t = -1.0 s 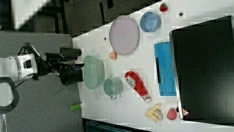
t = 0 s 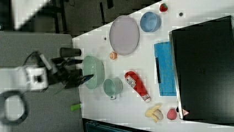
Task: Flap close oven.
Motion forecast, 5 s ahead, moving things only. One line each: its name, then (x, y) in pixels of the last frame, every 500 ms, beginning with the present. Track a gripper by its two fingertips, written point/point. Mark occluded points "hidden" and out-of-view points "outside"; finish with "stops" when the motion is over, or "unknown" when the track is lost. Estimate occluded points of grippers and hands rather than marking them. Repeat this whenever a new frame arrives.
blue oven door with black handle: (165, 69) (165, 69) (165, 69) (165, 69) (165, 69) (165, 69) (165, 69) (167, 70) (168, 70) (170, 70) (171, 70)
black robot gripper: (94, 75)/(83, 61) (124, 67)/(116, 59) (148, 57)/(142, 56) (160, 50)/(154, 53) (162, 50)/(156, 53) (163, 51)/(156, 52) (164, 51)/(158, 52) (167, 45)/(161, 46) (169, 43)/(164, 44) (169, 44)/(164, 46) (129, 54)/(123, 50)

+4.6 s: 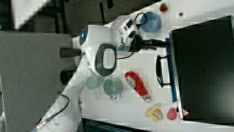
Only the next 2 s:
black robot gripper: (169, 44)/(164, 46) (123, 56)/(118, 50) (82, 67)/(75, 55) (81, 74)/(73, 60) (80, 78)/(71, 63)

